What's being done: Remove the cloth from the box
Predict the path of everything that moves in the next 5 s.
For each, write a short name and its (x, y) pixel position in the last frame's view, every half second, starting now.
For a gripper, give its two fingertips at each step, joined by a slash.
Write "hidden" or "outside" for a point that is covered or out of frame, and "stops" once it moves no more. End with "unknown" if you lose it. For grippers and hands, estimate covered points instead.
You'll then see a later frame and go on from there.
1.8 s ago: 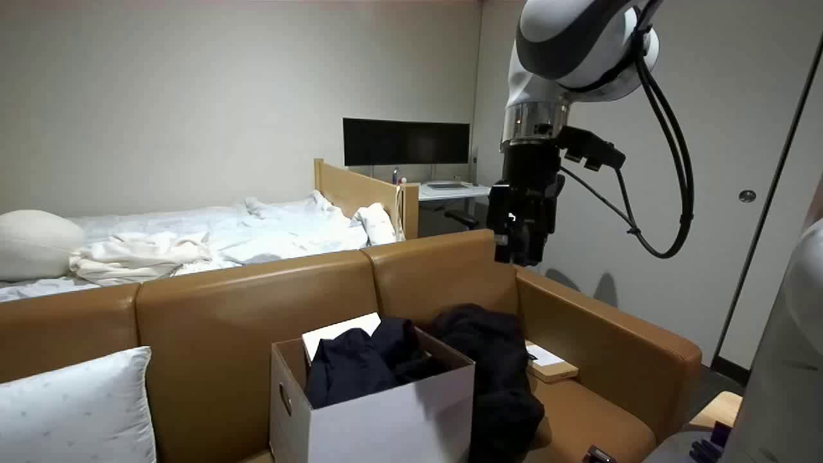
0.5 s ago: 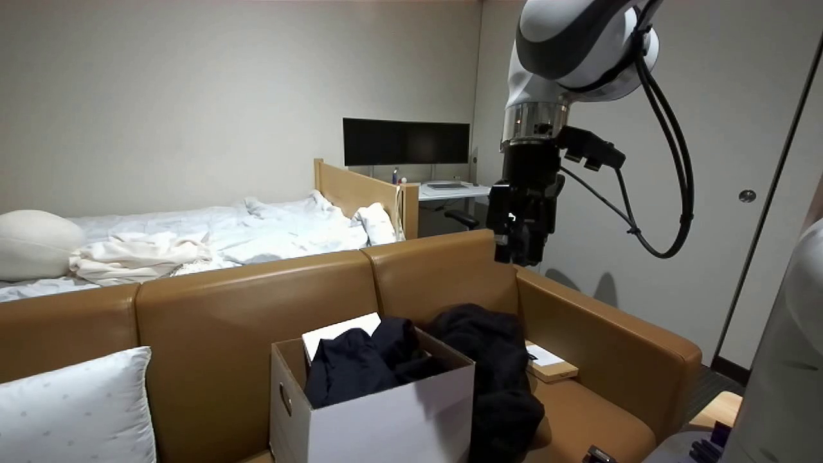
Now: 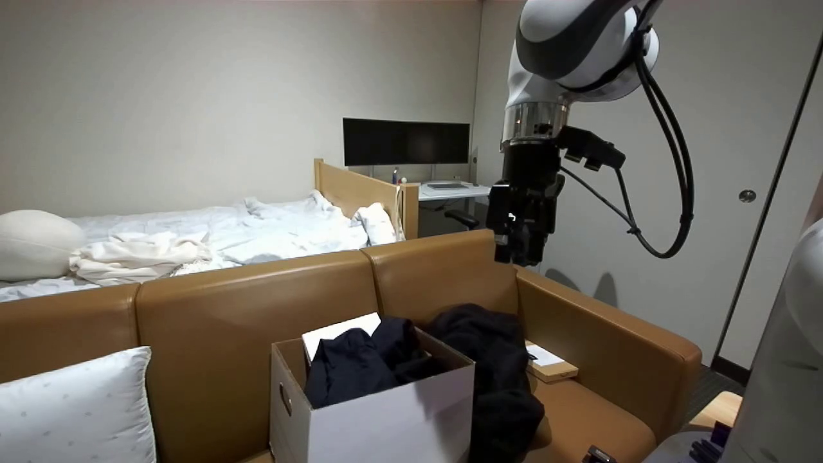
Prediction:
gripper: (534, 261)/(504, 263) (534, 261)/(504, 263) (534, 261)/(504, 263) (505, 253)/(473, 257) (446, 226)/(411, 236) (430, 205)/(394, 215) (429, 206)/(393, 216) (424, 229)/(389, 240) (417, 242)/(382, 253) (420, 253)/(385, 266) (415, 274)/(383, 287)

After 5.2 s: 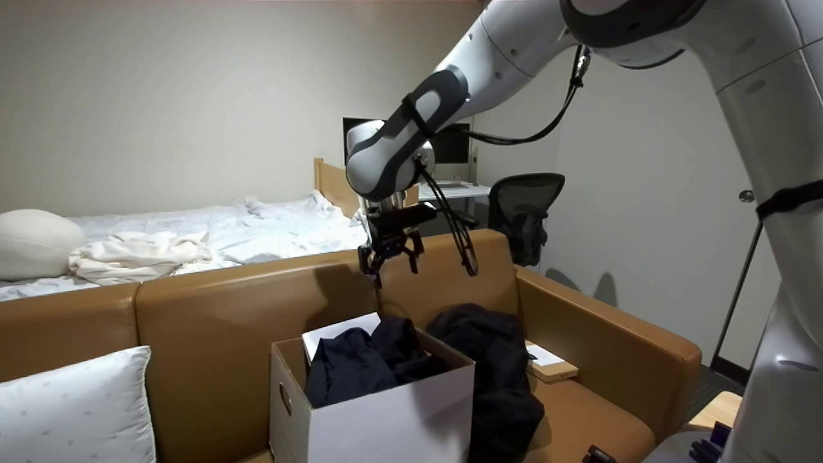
dark navy cloth: (373, 368) (373, 368) (373, 368) (373, 370) (373, 371) (372, 369) (370, 367) (363, 328) (355, 289) (352, 251) (367, 216)
gripper: (414, 273)/(382, 286) (396, 309)/(364, 325) (381, 335)/(351, 351) (385, 367)/(356, 383) (382, 380)/(363, 391) (374, 385)/(369, 387) (368, 370)/(366, 371) (373, 305)/(370, 306) (366, 229)/(363, 230) (356, 133)/(352, 133) (359, 122)/(355, 122)

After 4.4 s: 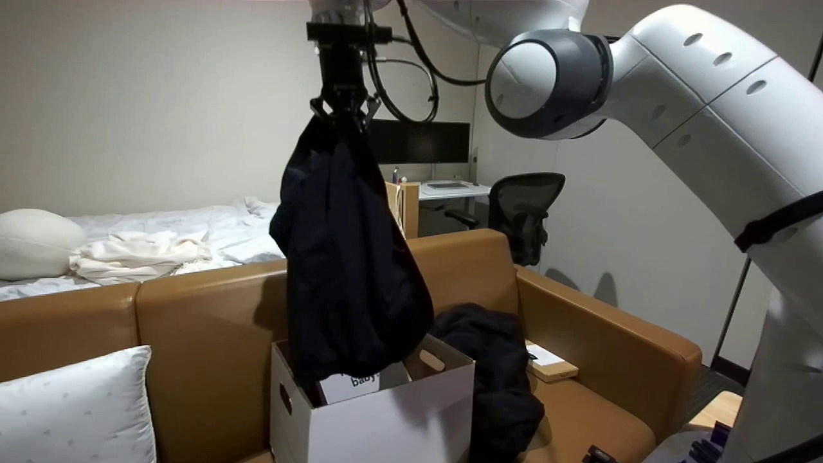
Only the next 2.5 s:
dark navy cloth: (348, 258) (364, 223) (379, 187) (426, 158) (516, 181) (525, 325)
gripper: (355, 152)/(352, 153) (359, 120)/(355, 119) (377, 100)/(373, 100) (450, 75)/(447, 74) (520, 74)/(517, 73) (528, 69)/(515, 63)

